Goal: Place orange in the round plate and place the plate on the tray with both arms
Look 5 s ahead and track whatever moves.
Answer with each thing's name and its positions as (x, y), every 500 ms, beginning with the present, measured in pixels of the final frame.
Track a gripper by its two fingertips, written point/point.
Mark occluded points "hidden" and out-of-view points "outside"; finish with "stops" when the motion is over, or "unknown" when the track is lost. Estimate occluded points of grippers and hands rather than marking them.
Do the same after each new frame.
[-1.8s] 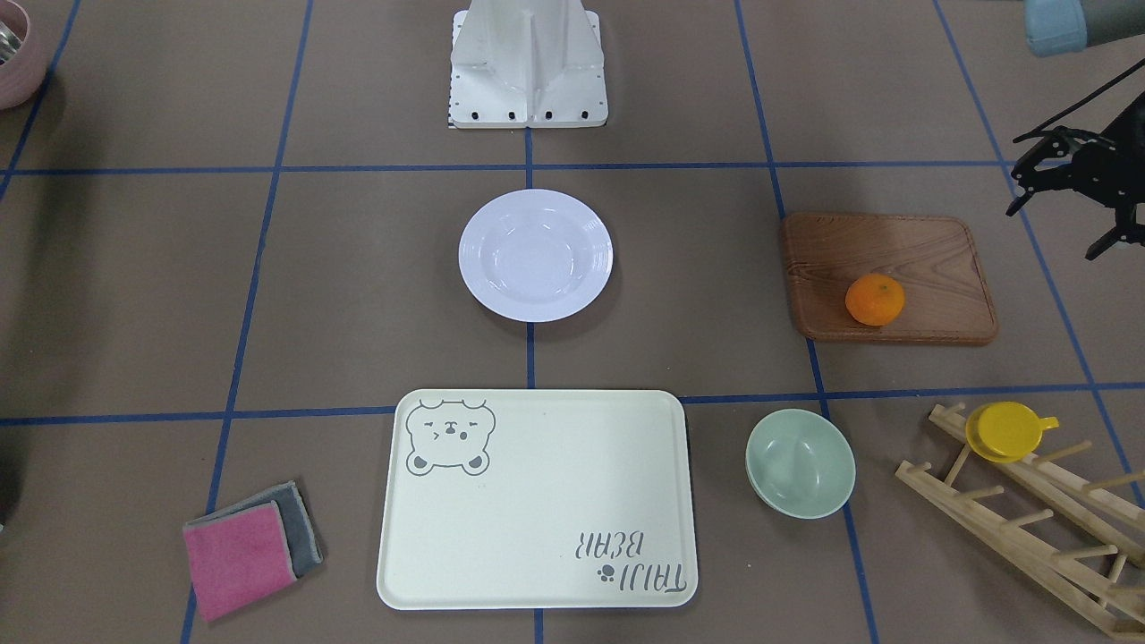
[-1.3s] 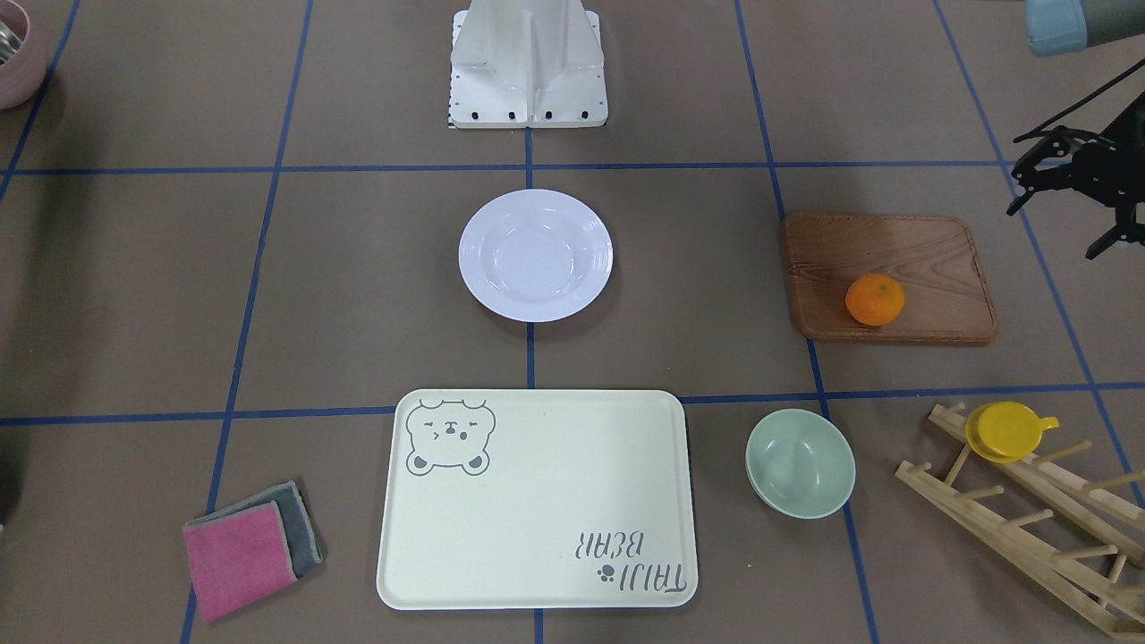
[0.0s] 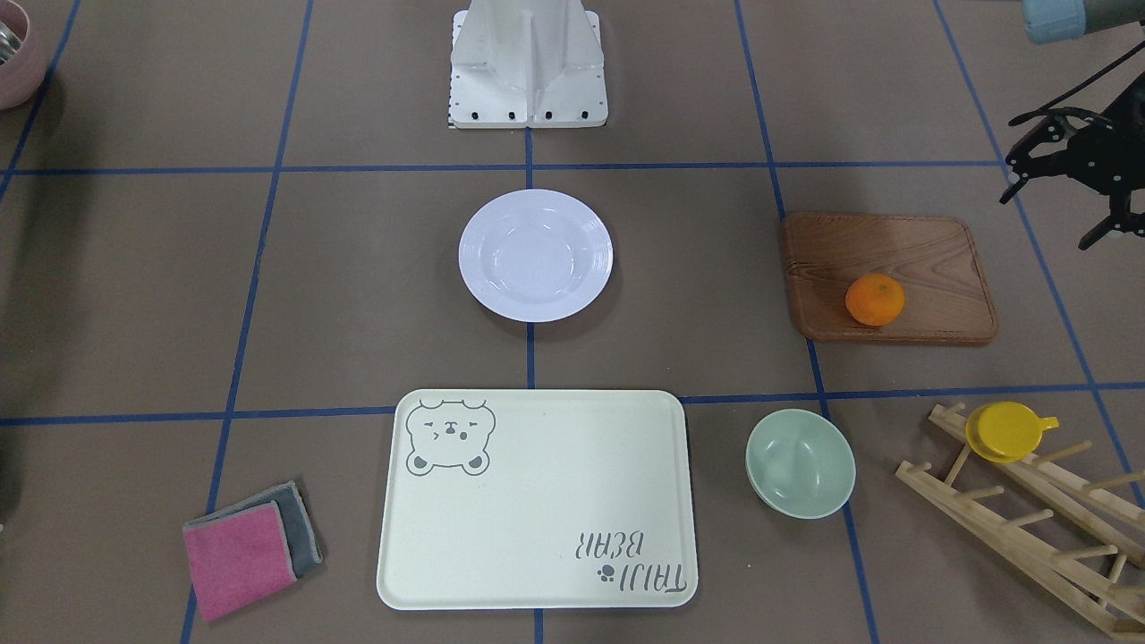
orange: (875, 299) (875, 299) (875, 299) (875, 299) (875, 299) (875, 299) (875, 299) (875, 299) (875, 299) (867, 298) (842, 295)
robot's left gripper: (1080, 244)/(1007, 202) (1075, 241)/(1004, 198) (1075, 242)/(1004, 200) (1068, 238)/(1000, 195) (1022, 258)/(951, 224) (981, 287)/(913, 255) (952, 296)/(890, 265) (921, 308)/(864, 276) (914, 320)/(859, 288) (909, 321)/(853, 289) (902, 318)/(847, 287)
robot's right gripper: outside outside outside (18, 259)/outside (45, 278)/outside (85, 306)/(11, 351) (107, 317)/(32, 361) (112, 322)/(37, 364) (116, 323)/(41, 365) stops

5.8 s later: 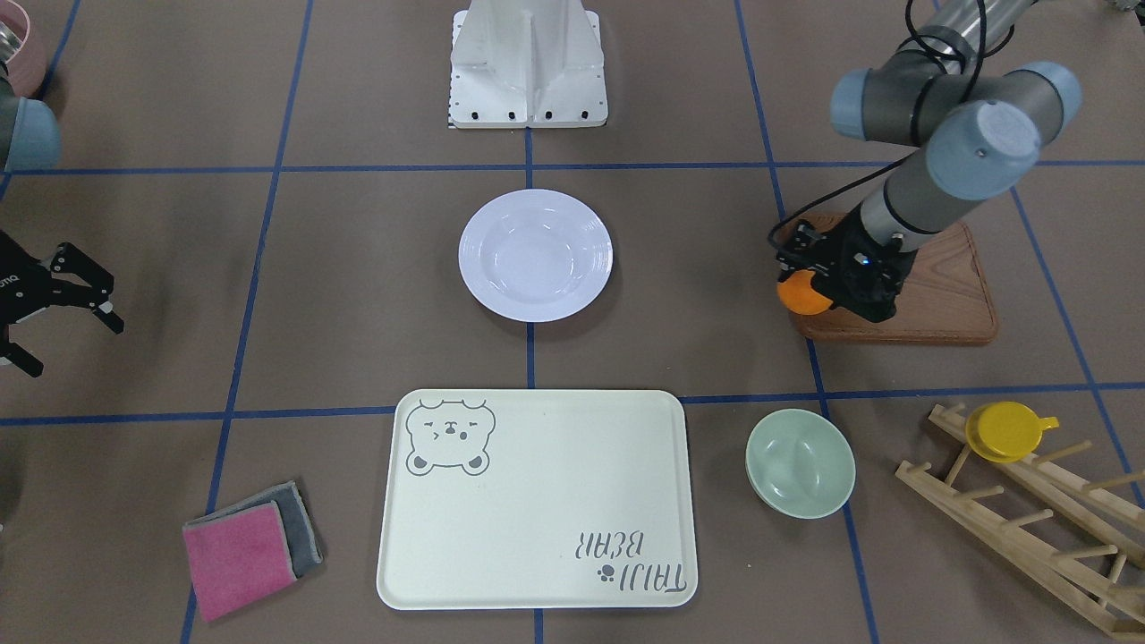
orange: (805, 290) (626, 272) (561, 258) (536, 250) stops
robot's left gripper: (811, 301)/(766, 277) (644, 277)/(596, 262) (569, 266)/(522, 253) (554, 252)/(510, 240) (557, 254)/(513, 242) (561, 259)/(515, 246) (568, 254)/(510, 238) (643, 247)/(583, 226) (743, 285)/(680, 257) (851, 318)/(787, 285) (876, 321)/(812, 289)
robot's right gripper: (121, 331)/(46, 371) (125, 330)/(51, 370) (135, 332)/(61, 371) (136, 332)/(63, 371) (135, 333)/(62, 372) (135, 332)/(62, 371) (140, 331)/(67, 370) (208, 309)/(143, 343) (371, 265)/(316, 291) (468, 200)/(428, 227) (480, 192)/(455, 218)

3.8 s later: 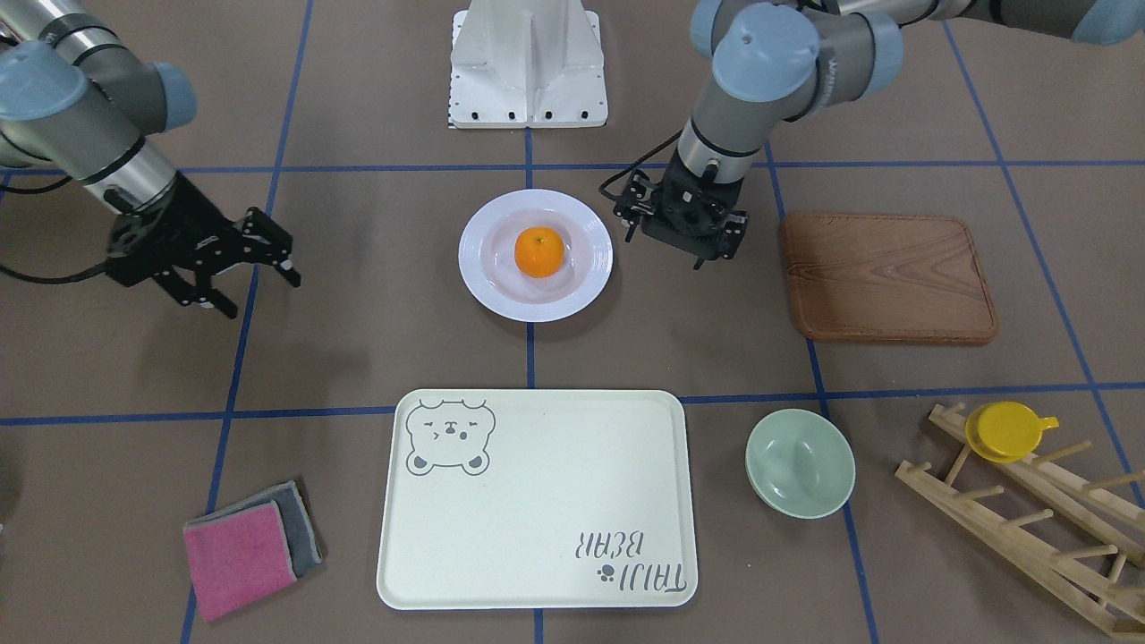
orange: (538, 250) (538, 250) (538, 250) (538, 250) (540, 250) (542, 250) (544, 255) (549, 300) (553, 345) (552, 409) (542, 501)
white round plate: (535, 254) (535, 254) (535, 254) (535, 254) (536, 254) (537, 254) (538, 258) (538, 295) (538, 332) (537, 390) (532, 476)
robot's left gripper: (695, 265)/(633, 239) (813, 311)/(750, 279) (872, 322)/(808, 288) (877, 321)/(814, 289) (877, 320)/(813, 287) (876, 319)/(813, 286) (876, 319)/(813, 286) (876, 319)/(813, 286) (876, 317)/(813, 284) (877, 305)/(815, 271) (886, 293)/(824, 260)
robot's right gripper: (295, 285)/(237, 314) (443, 227)/(395, 253) (476, 184)/(445, 212) (488, 203)/(465, 225) (485, 218)/(466, 235) (488, 231)/(477, 241) (487, 237)/(483, 240) (494, 235)/(493, 236) (488, 255)/(488, 256) (477, 362)/(477, 362) (480, 431)/(480, 431)

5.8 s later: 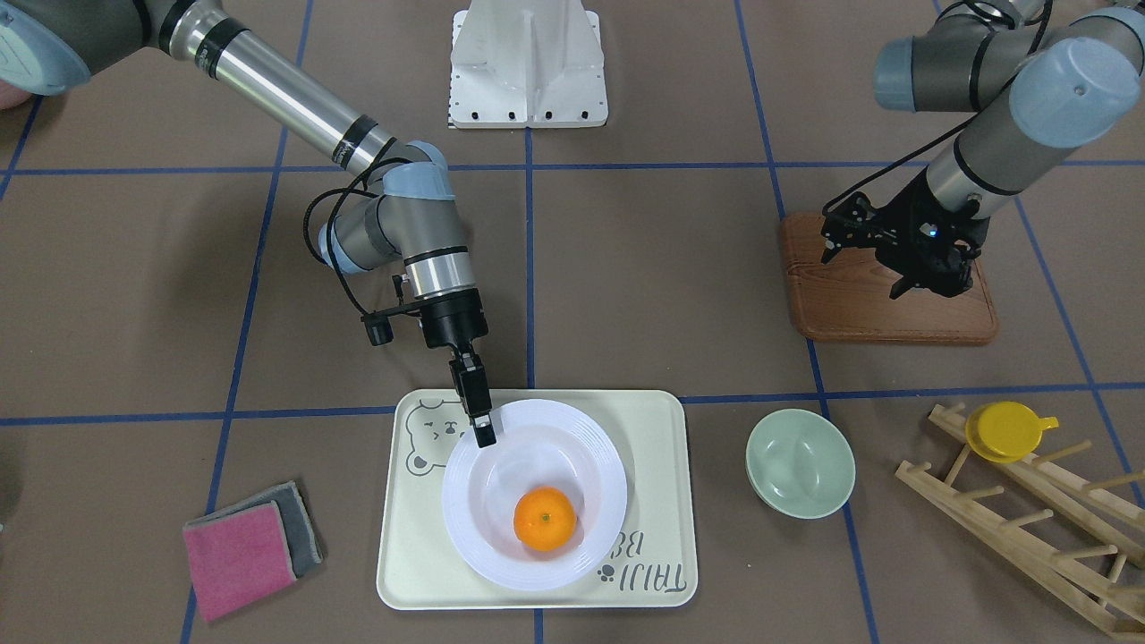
robot's left gripper: (890, 293)/(828, 260) (890, 293)/(827, 260) (913, 301)/(849, 266) (1020, 324)/(951, 282) (1052, 323)/(981, 281) (1056, 323)/(986, 285) (1095, 321)/(1022, 282) outside/(1096, 272) outside/(1103, 270) outside/(1089, 267) outside/(1091, 257)
robot's right gripper: (488, 441)/(485, 436) (475, 383)/(469, 381) (482, 339)/(450, 350) (407, 362)/(351, 390) (164, 387)/(91, 428) outside outside outside outside outside outside

